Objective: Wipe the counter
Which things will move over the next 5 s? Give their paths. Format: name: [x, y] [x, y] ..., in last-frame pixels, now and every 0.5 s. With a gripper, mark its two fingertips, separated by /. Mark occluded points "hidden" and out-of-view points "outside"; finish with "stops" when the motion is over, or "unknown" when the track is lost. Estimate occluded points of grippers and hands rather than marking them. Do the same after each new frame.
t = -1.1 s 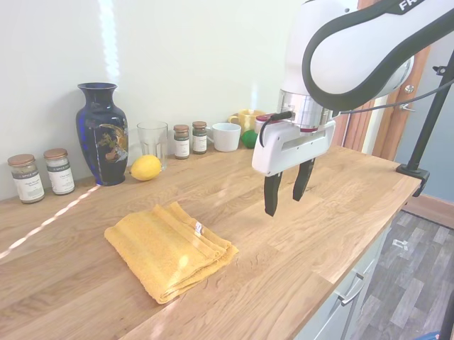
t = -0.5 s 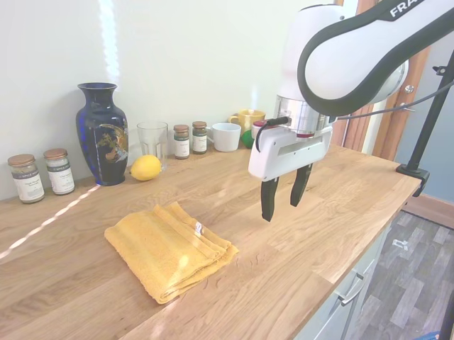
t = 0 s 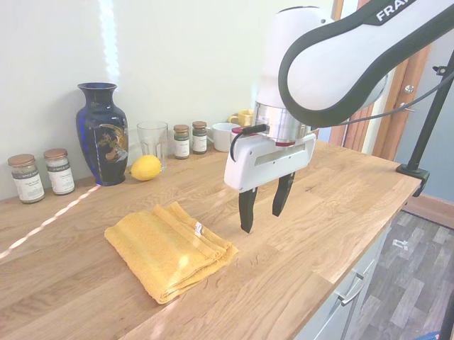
yellow towel: [169, 250] [169, 250] [169, 250] [169, 250] [170, 248] [172, 245] [181, 241] [207, 229] [250, 207] [288, 191] [313, 185]
robot gripper: [247, 232]/[275, 216] [180, 256]/[219, 237] [151, 273]/[195, 252] [151, 273]/[194, 252] [162, 268]/[194, 252] [174, 260]/[190, 249] [187, 255]/[197, 246] [213, 242]/[223, 233] [257, 217]/[266, 210] [294, 200]/[302, 194] [319, 193]/[327, 188]

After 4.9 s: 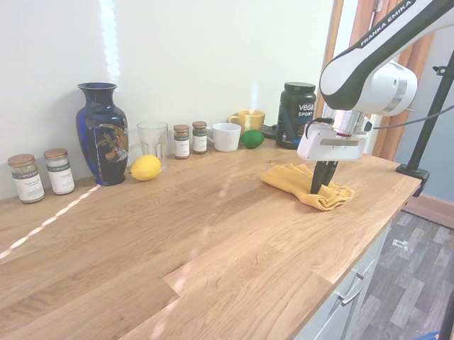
yellow towel: [308, 186] [321, 183] [321, 181] [316, 184] [299, 188] [254, 204] [208, 221] [162, 249] [153, 257] stops
robot gripper: [314, 195]/[322, 190] [328, 190]/[336, 185] [327, 187]/[335, 182] [322, 192]/[330, 186] [303, 197]/[312, 192] [257, 215]/[266, 209] [211, 233]/[220, 225] [165, 263]/[175, 253] [155, 271]/[166, 260] [152, 274]/[170, 260] [148, 276]/[178, 257]

